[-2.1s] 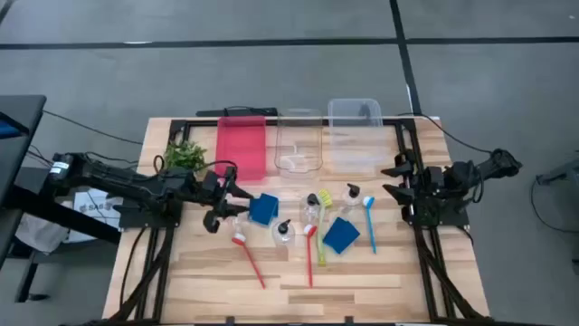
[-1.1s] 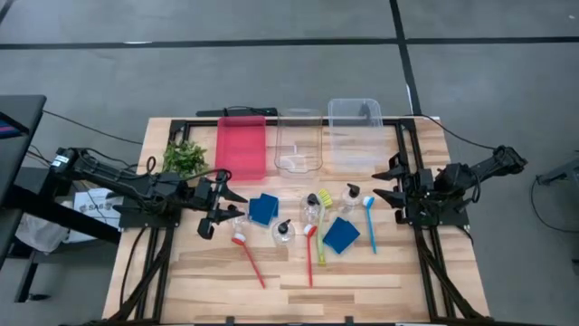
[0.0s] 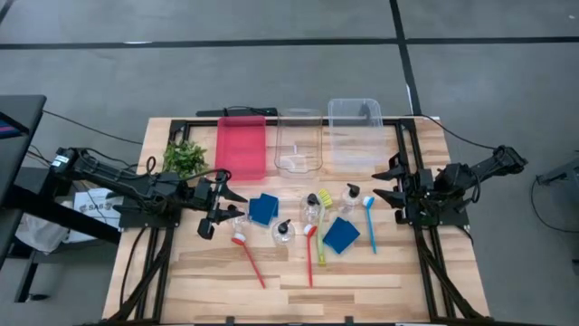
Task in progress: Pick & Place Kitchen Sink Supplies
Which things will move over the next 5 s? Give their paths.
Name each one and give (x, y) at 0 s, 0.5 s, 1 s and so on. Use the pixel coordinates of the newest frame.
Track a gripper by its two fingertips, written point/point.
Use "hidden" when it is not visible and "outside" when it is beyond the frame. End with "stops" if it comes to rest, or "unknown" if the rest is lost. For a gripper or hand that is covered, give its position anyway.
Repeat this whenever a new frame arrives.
robot's right gripper: (368, 190)/(368, 177) (356, 197)/(357, 184) (353, 201)/(353, 189) (353, 193)/(355, 180) (353, 193)/(355, 180) (353, 193)/(355, 180) (354, 203)/(355, 191) (366, 217)/(367, 207) (371, 213)/(377, 206) (368, 217)/(374, 210) (368, 220)/(374, 212)

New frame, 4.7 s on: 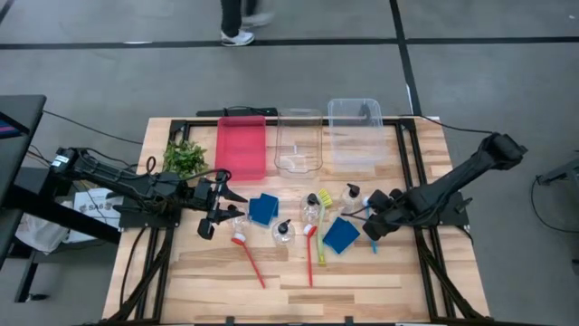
blue dish brush: (370, 221) (372, 222) (376, 222) (379, 223) (381, 223) (386, 227) (382, 235) (371, 243) (366, 225) (365, 182) (362, 134)
robot's right gripper: (367, 219)/(373, 212) (368, 220)/(374, 213) (370, 221)/(376, 213) (374, 224)/(376, 220) (375, 224)/(377, 222) (380, 229)/(382, 226) (380, 239)/(381, 236) (366, 248)/(365, 245) (350, 236)/(348, 232) (341, 179)/(342, 174) (350, 126)/(353, 122)

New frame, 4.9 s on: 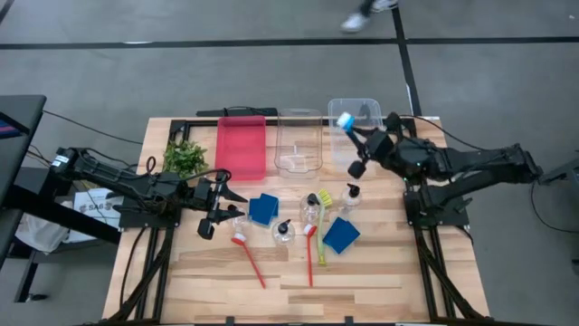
blue dish brush: (363, 135) (358, 128) (354, 121) (355, 125) (350, 134) (346, 139) stops
robot's left gripper: (248, 202)/(245, 213) (248, 202)/(245, 213) (248, 202)/(245, 213) (248, 202)/(245, 213) (248, 202)/(245, 213) (248, 202)/(245, 213) (248, 202)/(245, 213) (248, 202)/(245, 213) (248, 202)/(245, 213) (255, 206)/(253, 217) (264, 212)/(261, 223)
robot's right gripper: (347, 132)/(350, 128) (353, 119)/(356, 116) (348, 120)/(351, 117) (351, 125)/(354, 123) (351, 129)/(357, 123) (349, 123)/(358, 116) (353, 121)/(362, 112) (344, 158)/(348, 146) (346, 178)/(348, 165) (349, 199)/(349, 185) (350, 203)/(350, 190)

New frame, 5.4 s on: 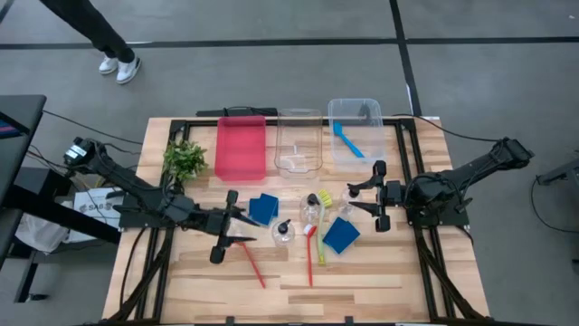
robot's left gripper: (260, 227)/(257, 239) (266, 250)/(263, 262) (274, 252)/(271, 264) (270, 253)/(267, 265) (262, 253)/(258, 264) (258, 256)/(254, 267) (257, 259)/(254, 269) (257, 261)/(252, 270) (257, 259)/(253, 268) (258, 260)/(253, 269) (254, 271)/(253, 272)

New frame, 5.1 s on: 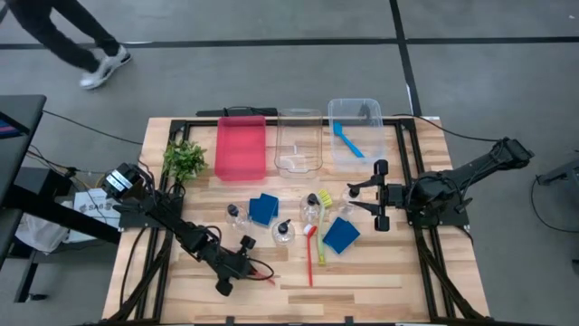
red dish brush: (250, 265) (251, 268) (253, 270) (253, 271) (252, 270) (256, 232) (273, 227) (290, 226) stops
robot's left gripper: (255, 272)/(254, 273) (257, 274)/(256, 275) (260, 276)/(259, 278) (260, 278)/(259, 279) (261, 272)/(260, 274) (273, 232)/(272, 234) (283, 222)/(282, 224) (298, 223)/(298, 225) stops
robot's right gripper: (350, 202)/(350, 188) (350, 202)/(350, 188) (350, 202)/(350, 188) (350, 202)/(351, 188) (350, 203)/(350, 189) (352, 200)/(352, 186) (340, 218)/(339, 203) (317, 235)/(315, 222) (304, 229)/(303, 215) (304, 221)/(303, 206) (302, 222)/(301, 209)

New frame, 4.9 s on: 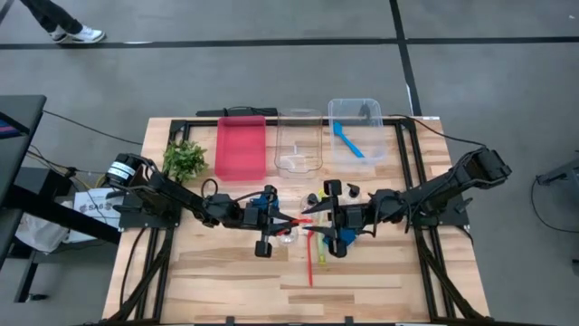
red dish brush: (290, 226) (291, 226) (291, 226) (292, 224) (289, 219) (309, 177) (335, 134) (356, 118) (356, 124) (353, 136) (353, 136)
robot's left gripper: (298, 223)/(298, 225) (298, 223)/(298, 225) (298, 221)/(298, 224) (297, 222)/(296, 228) (285, 230)/(283, 242) (265, 224)/(264, 235) stops
robot's right gripper: (303, 222)/(302, 209) (301, 219)/(300, 211) (300, 215)/(300, 214) (301, 217)/(301, 216) (299, 216)/(299, 215) (307, 196)/(308, 195) (347, 121)/(348, 120) (356, 104)/(357, 103) (355, 109)/(358, 107) (354, 111)/(363, 104) (345, 149)/(348, 141)

